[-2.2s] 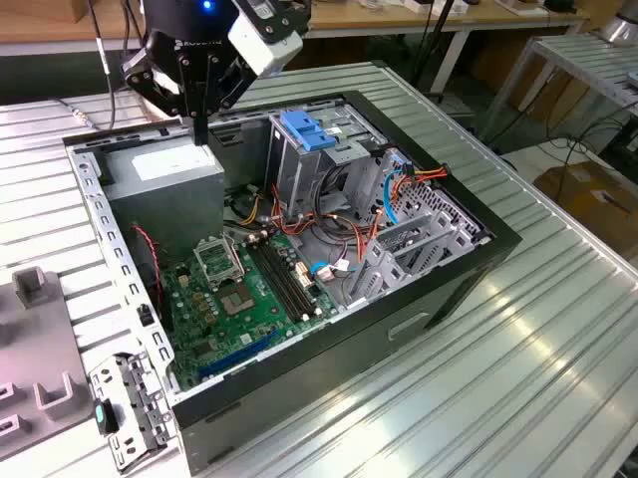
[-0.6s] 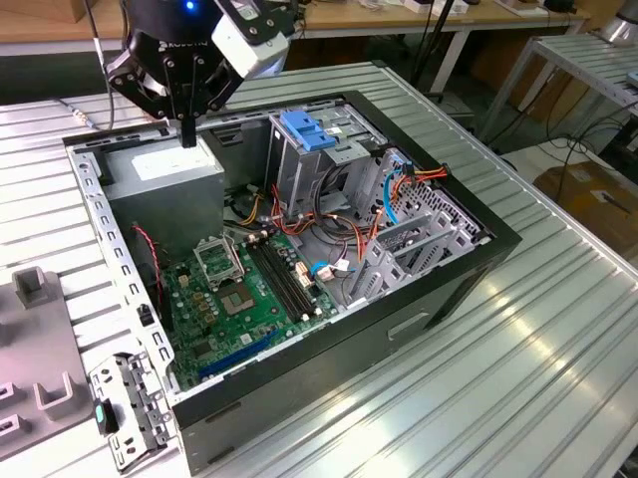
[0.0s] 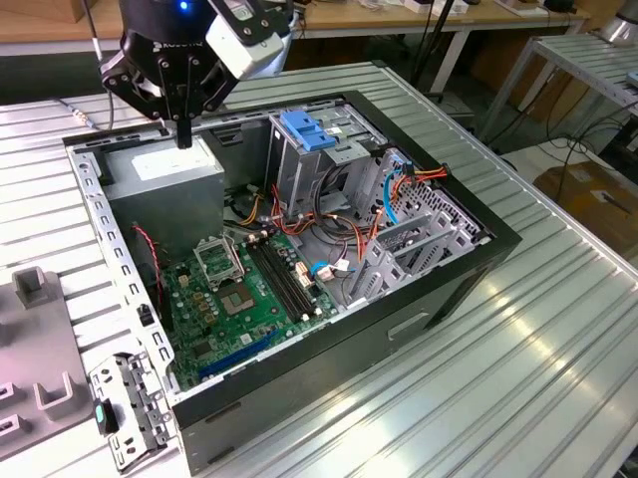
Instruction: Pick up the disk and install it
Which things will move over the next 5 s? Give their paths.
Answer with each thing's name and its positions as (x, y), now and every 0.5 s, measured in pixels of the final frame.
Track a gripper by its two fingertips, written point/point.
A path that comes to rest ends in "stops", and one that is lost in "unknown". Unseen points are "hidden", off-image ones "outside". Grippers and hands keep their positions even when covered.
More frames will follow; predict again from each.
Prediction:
gripper: (185, 147)/(184, 147) (181, 148)/(181, 148) (178, 149)/(177, 149) (175, 149)/(175, 149) (171, 150)/(171, 150) (169, 151)/(168, 151) (166, 152)/(165, 152) (163, 152)/(162, 153) (160, 153)/(160, 153) (157, 154)/(156, 154) (154, 155)/(154, 155)

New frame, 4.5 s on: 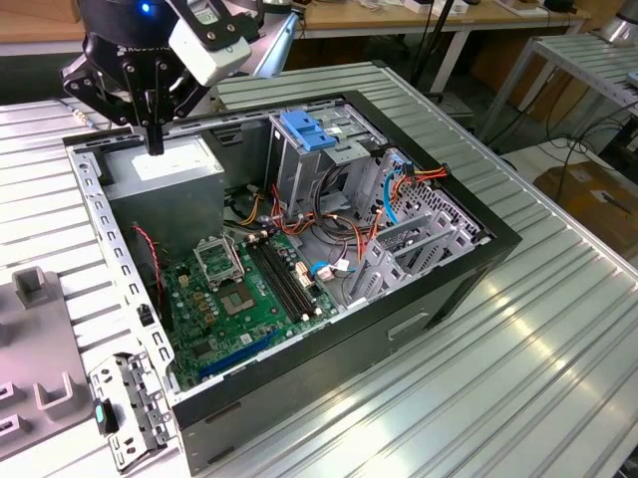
gripper: (157, 154)/(156, 154) (154, 155)/(154, 155) (151, 155)/(150, 156) (147, 156)/(147, 156) (144, 157)/(143, 157) (140, 158)/(140, 158) (137, 159)/(136, 159) (133, 160)/(133, 160) (130, 161)/(129, 161) (124, 162)/(124, 162) (119, 163)/(118, 163)

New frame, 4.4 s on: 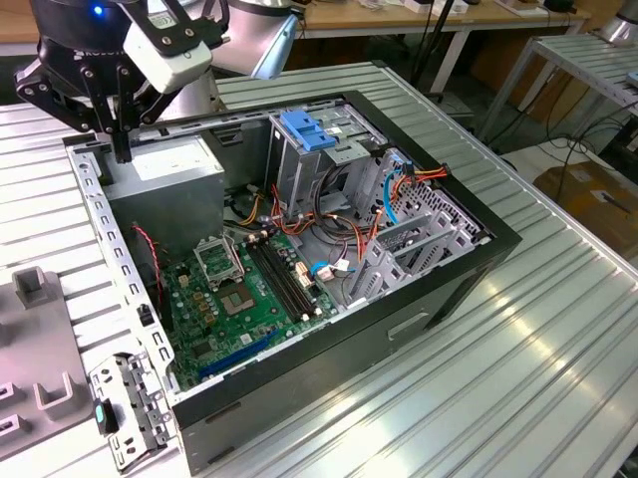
gripper: (126, 162)/(125, 162) (120, 163)/(119, 163) (110, 165)/(109, 165) (91, 168)/(90, 168) (78, 171)/(78, 171) (65, 174)/(64, 174) (56, 176)/(55, 176) (43, 179)/(42, 179) (29, 182)/(28, 182) (18, 185)/(17, 185) (6, 188)/(5, 188)

